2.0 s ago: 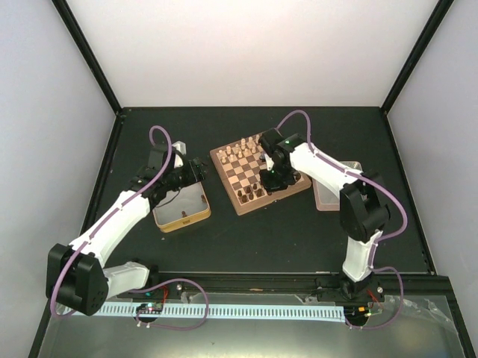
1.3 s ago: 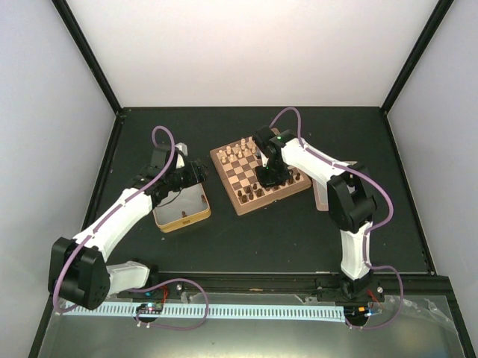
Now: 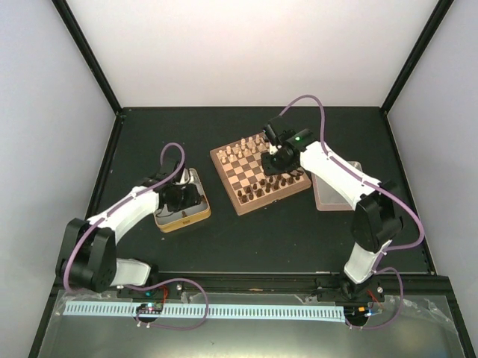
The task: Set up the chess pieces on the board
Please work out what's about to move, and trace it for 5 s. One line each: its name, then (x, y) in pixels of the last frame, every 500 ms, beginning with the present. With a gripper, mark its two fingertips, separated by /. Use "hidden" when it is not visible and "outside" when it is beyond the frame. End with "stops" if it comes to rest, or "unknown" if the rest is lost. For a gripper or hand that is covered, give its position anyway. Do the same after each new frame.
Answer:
left gripper: (198, 204)/(199, 197) (198, 205)/(202, 197) (197, 206)/(202, 198) (192, 207)/(197, 200) (188, 206)/(194, 201) (186, 205)/(193, 200) (184, 206)/(191, 201) (175, 212)/(185, 207) (172, 216)/(181, 212) (171, 216)/(179, 214) (173, 213)/(177, 212)
right gripper: (267, 172)/(270, 166) (266, 176)/(267, 168) (264, 177)/(265, 170) (263, 177)/(264, 170) (262, 176)/(262, 169) (256, 175)/(255, 168) (237, 174)/(238, 168) (226, 178)/(227, 173) stops

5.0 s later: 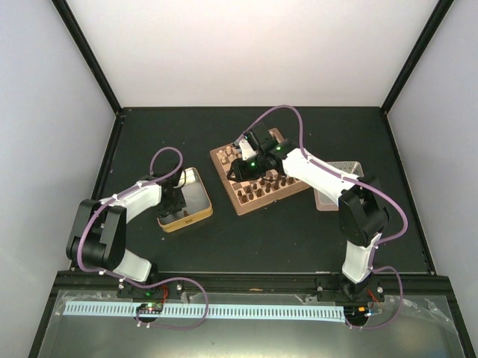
dark chess pawn: hidden hidden (235, 176) (239, 175) hidden hidden hidden (287, 173) stops
left gripper: (172, 215)/(176, 213) (195, 194)/(196, 191) (235, 178)/(235, 175) (238, 178)/(238, 173) (234, 174)/(237, 167) (222, 171)/(225, 162) (222, 171)/(225, 163) (223, 171)/(226, 164) (221, 174)/(223, 166) (212, 183)/(214, 175) (197, 198)/(199, 192)
right gripper: (228, 178)/(229, 173) (229, 168)/(230, 162) (231, 165)/(233, 160) (240, 170)/(241, 167) (256, 158)/(257, 155) (282, 162)/(283, 159) (283, 170)/(286, 168) (284, 174)/(289, 172) (283, 171)/(289, 169) (284, 169)/(288, 165) (289, 174)/(290, 168)

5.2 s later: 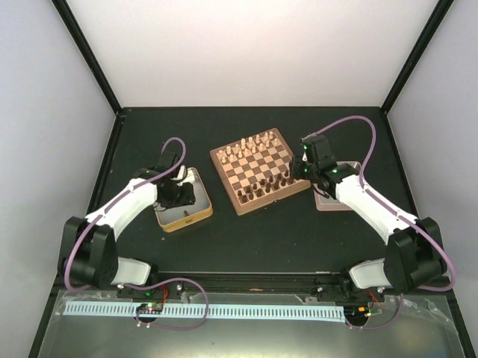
dark chess pawn: (186, 213) (186, 213) (186, 213) (192, 206) (196, 197) (194, 193) (194, 193) (194, 193) (197, 182) (201, 166) (205, 151)
left gripper: (190, 204)/(193, 198) (190, 196)/(194, 192) (183, 177)/(190, 175) (175, 176)/(183, 174) (168, 181)/(175, 180) (167, 185)/(175, 184) (179, 184)/(188, 183) (189, 190)/(196, 189) (195, 182)/(200, 180) (200, 167)/(203, 164) (205, 152)/(206, 149)
right gripper: (291, 176)/(291, 169) (296, 175)/(295, 168) (296, 172)/(296, 164) (295, 169)/(295, 161) (292, 166)/(292, 159) (289, 165)/(289, 158) (289, 166)/(289, 159) (289, 167)/(289, 159) (282, 162)/(281, 155) (271, 155)/(269, 148) (260, 148)/(258, 140)

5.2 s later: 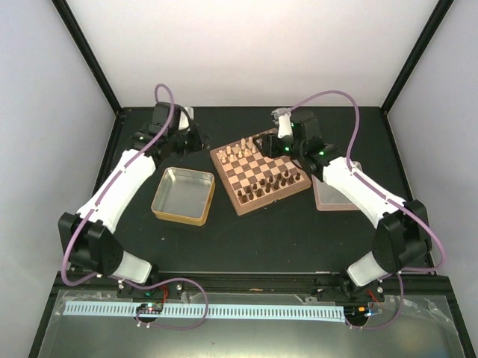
dark chess pawn: (207, 145) (222, 137) (228, 130) (227, 126) (228, 127) (227, 128) (231, 124) (235, 122) hidden (293, 167) (294, 170)
left gripper: (206, 147)/(207, 143) (221, 138)/(222, 132) (226, 132)/(228, 124) (225, 128)/(227, 120) (225, 130)/(227, 122) (225, 131)/(227, 122) (225, 137)/(226, 119) (214, 145)/(218, 127) (198, 152)/(205, 142) (200, 155)/(202, 145) (200, 156)/(202, 147)
right gripper: (256, 146)/(254, 138) (236, 138)/(245, 128) (228, 134)/(238, 126) (226, 133)/(236, 125) (226, 130)/(234, 124) (225, 130)/(230, 126) (230, 126)/(233, 123) (258, 135)/(259, 131) (291, 156)/(292, 153) (291, 165)/(295, 165) (292, 168)/(297, 167)

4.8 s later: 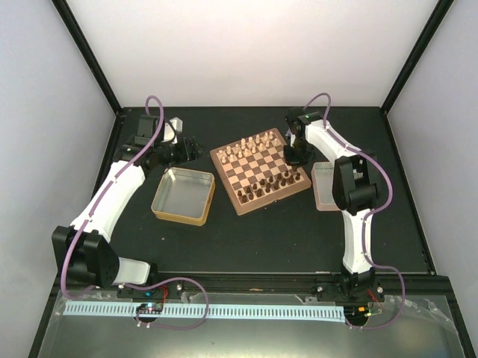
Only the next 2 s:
left gripper: (200, 156)/(202, 147) (200, 157)/(202, 148) (198, 157)/(200, 148) (181, 176)/(186, 161) (165, 185)/(152, 173)
right gripper: (292, 168)/(297, 167) (292, 169)/(297, 168) (289, 158)/(296, 157) (311, 167)/(316, 156) (340, 195)/(347, 173)

